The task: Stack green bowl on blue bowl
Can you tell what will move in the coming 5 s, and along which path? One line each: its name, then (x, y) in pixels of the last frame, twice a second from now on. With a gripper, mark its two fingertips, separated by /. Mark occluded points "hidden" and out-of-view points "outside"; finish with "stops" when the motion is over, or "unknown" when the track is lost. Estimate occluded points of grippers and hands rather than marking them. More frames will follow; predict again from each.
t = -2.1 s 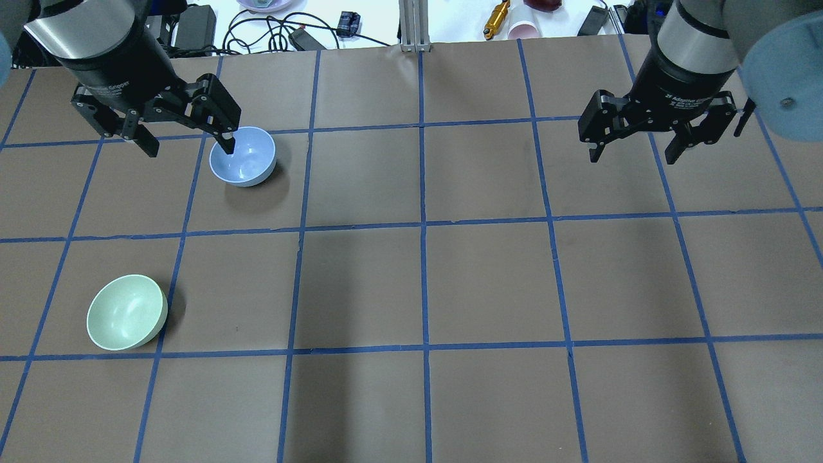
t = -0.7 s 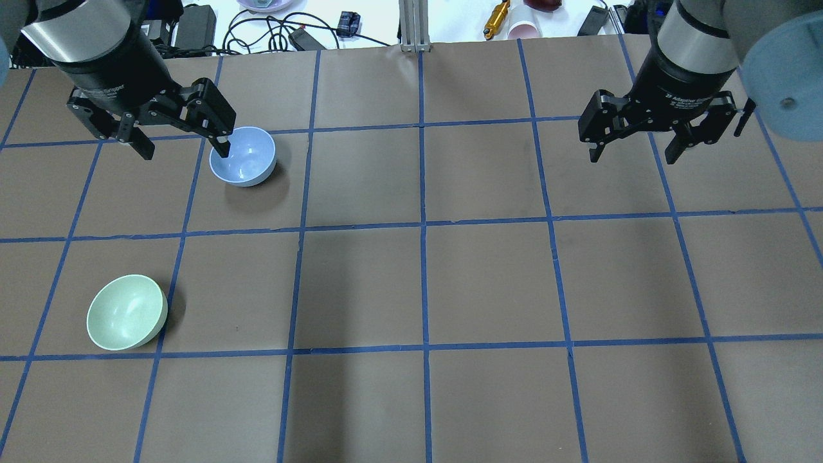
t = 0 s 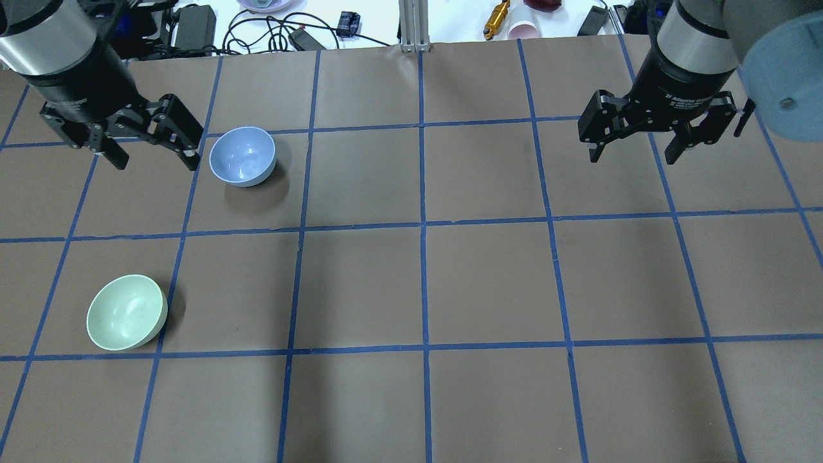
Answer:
robot's left gripper: (122, 168)/(187, 168) (70, 213)/(127, 209) (46, 259)/(94, 259) (64, 296)/(108, 296) (78, 313)/(119, 313) (88, 321)/(128, 319) (94, 322)/(132, 320) (102, 322)/(132, 321) (115, 322)/(124, 322) stops

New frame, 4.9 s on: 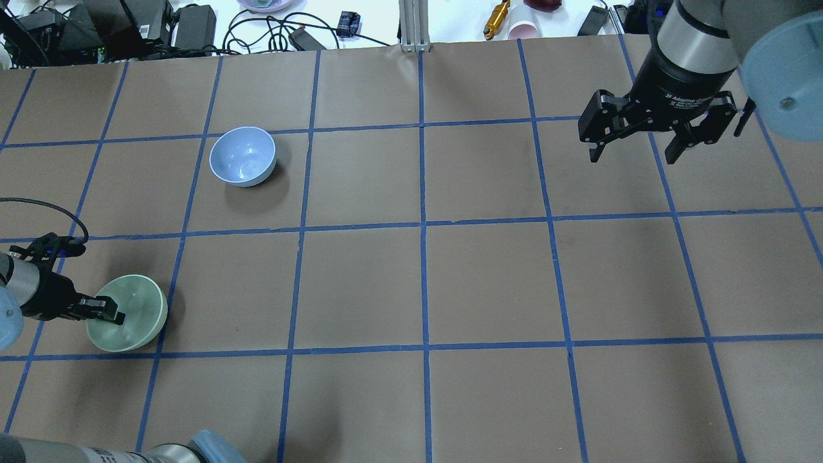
green bowl: (126, 314) (125, 311) (125, 303) (125, 297) (127, 229) (154, 175) (200, 140) (218, 124) (223, 124) (227, 129) (235, 142)
robot's left gripper: (116, 320)/(124, 319) (115, 318)/(122, 318) (110, 308)/(115, 308) (102, 292)/(106, 292) (102, 241)/(106, 241) (140, 184)/(144, 183) (193, 153)/(197, 151) (203, 137)/(207, 135) (208, 139)/(211, 137) (212, 144)/(215, 142) (212, 146)/(218, 143)

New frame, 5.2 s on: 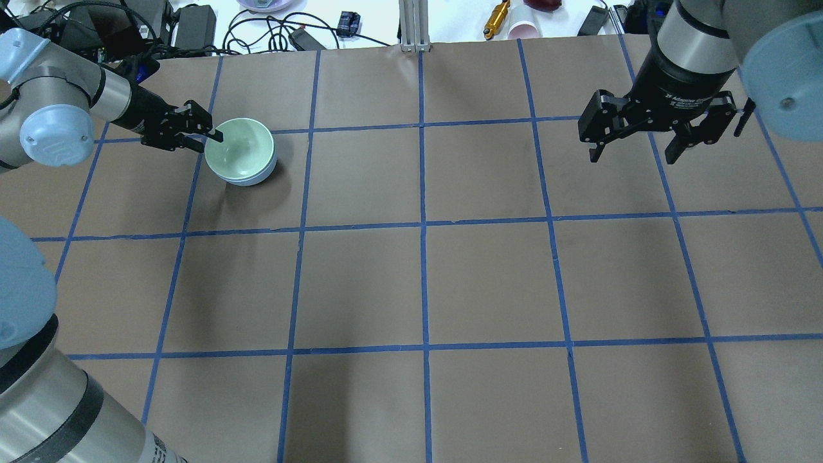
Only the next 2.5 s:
robot's left gripper: (204, 147)/(221, 138) (175, 137)/(210, 120) (161, 127)/(211, 122) (182, 130)/(243, 126) (182, 139)/(247, 136) (177, 141)/(244, 139)

